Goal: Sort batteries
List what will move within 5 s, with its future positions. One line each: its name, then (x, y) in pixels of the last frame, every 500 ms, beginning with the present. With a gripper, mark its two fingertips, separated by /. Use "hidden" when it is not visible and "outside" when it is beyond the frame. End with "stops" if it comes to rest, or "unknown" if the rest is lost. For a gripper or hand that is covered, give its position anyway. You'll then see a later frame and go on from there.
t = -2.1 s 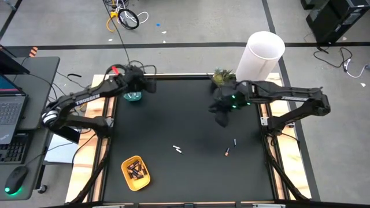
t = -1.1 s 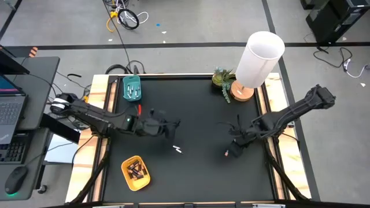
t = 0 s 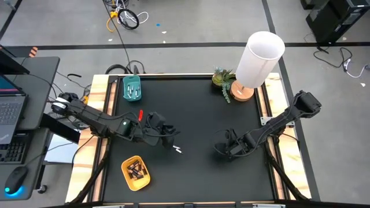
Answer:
right gripper: (225, 154)/(226, 148) (224, 155)/(227, 148) (224, 154)/(227, 148) (223, 154)/(225, 148) (223, 154)/(225, 148) (223, 154)/(226, 149) (224, 155)/(226, 149) (224, 154)/(226, 150) (224, 154)/(226, 150) (220, 150)/(221, 147) (213, 145)/(213, 142)

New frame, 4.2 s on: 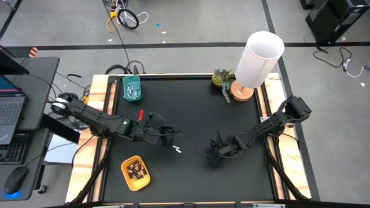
black and copper battery: hidden hidden hidden (202, 135) (199, 126) (197, 122) (197, 122) (197, 121) (197, 121) (196, 121) (194, 117)
left gripper: (173, 133)/(175, 128) (175, 136)/(177, 132) (177, 140)/(179, 135) (179, 142)/(181, 136) (180, 138)/(182, 133) (179, 137)/(181, 132) (179, 137)/(180, 132) (174, 134)/(175, 129) stops
right gripper: (224, 154)/(226, 150) (217, 148)/(218, 145) (210, 143)/(210, 139) (204, 136)/(203, 133) (201, 127)/(200, 124) (199, 124)/(198, 120) (199, 124)/(198, 120) (199, 123)/(198, 120) (199, 123)/(198, 119) (198, 123)/(198, 119) (197, 119)/(196, 116)

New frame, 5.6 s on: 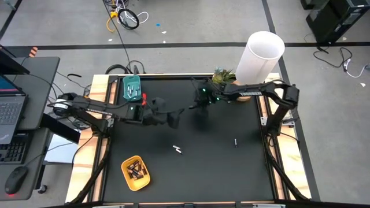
black and copper battery: (191, 107) (189, 101) (188, 99) hidden (195, 91) (194, 90) (194, 90) (194, 90) hidden hidden (190, 91)
left gripper: (182, 113)/(183, 109) (183, 112)/(184, 108) (183, 113)/(184, 108) (183, 115)/(184, 110) (183, 115)/(184, 110) (183, 115)/(184, 110) (183, 115)/(184, 110) (183, 115)/(184, 110) (183, 115)/(184, 110) (183, 115)/(184, 110) (175, 121)/(175, 116)
right gripper: (194, 109)/(193, 105) (191, 102)/(191, 98) (191, 100)/(190, 96) (194, 95)/(194, 91) (197, 92)/(196, 89) (196, 91)/(195, 87) (196, 91)/(195, 87) (196, 91)/(195, 88) (196, 90)/(194, 87) (196, 87)/(195, 84) (191, 94)/(190, 90)

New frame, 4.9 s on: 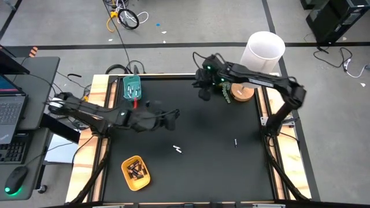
black and copper battery: (194, 84) (175, 121) (163, 133) (158, 138) (158, 137) (159, 136) (158, 133) hidden hidden hidden hidden
left gripper: (178, 116)/(179, 110) (163, 141)/(161, 136) (163, 148)/(160, 143) (164, 148)/(158, 142) (163, 143)/(157, 138) (162, 140)/(158, 137) (160, 137)/(157, 136) (144, 146)/(141, 145) (134, 161)/(130, 160) (135, 166)/(131, 164) (139, 163)/(133, 159)
right gripper: (194, 86)/(194, 83) (176, 124)/(175, 120) (164, 136)/(163, 133) (160, 141)/(158, 138) (160, 140)/(158, 137) (160, 139)/(159, 135) (162, 138)/(160, 132) (169, 136)/(168, 129) (173, 135)/(174, 128) (172, 134)/(173, 128) (176, 132)/(177, 125)

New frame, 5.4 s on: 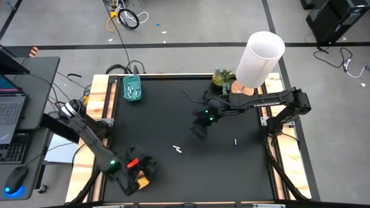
slim black and silver battery: (235, 143) hidden hidden hidden hidden hidden (209, 129) (203, 122) (199, 122) (198, 118) (196, 111)
left gripper: (146, 154)/(140, 150) (166, 149)/(161, 144) (175, 150)/(171, 144) (175, 149)/(172, 144) (175, 149)/(172, 144) (179, 148)/(175, 143) (187, 146)/(184, 140) (198, 136)/(195, 130) (201, 128)/(199, 122) (199, 122)/(198, 117) (198, 115)/(196, 112)
right gripper: (193, 124)/(193, 117) (216, 133)/(216, 126) (229, 140)/(229, 133) (231, 143)/(231, 137) (234, 144)/(234, 140) (227, 140)/(227, 137) (209, 131)/(209, 128) (204, 123)/(204, 120) (200, 124)/(200, 121) (199, 121)/(200, 118) (198, 117)/(199, 113)

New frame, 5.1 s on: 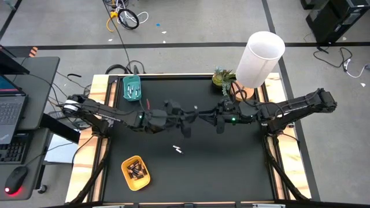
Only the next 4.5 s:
slim black and silver battery: (196, 110) (158, 86) hidden hidden (137, 90) stops
left gripper: (197, 114)/(196, 112) (161, 90)/(160, 87) (139, 84)/(137, 81) (138, 85)/(135, 83) (138, 86)/(134, 85) (138, 87)/(133, 86) (143, 88)/(139, 84) (155, 101)/(153, 95) (167, 126)/(169, 120) (174, 146)/(177, 140)
right gripper: (198, 117)/(199, 112) (212, 99)/(212, 95) (208, 105)/(208, 100) (208, 100)/(209, 95) (209, 94)/(209, 89) (209, 91)/(210, 86) (208, 91)/(210, 87) (208, 94)/(209, 90) (208, 107)/(209, 103) (211, 122)/(212, 118)

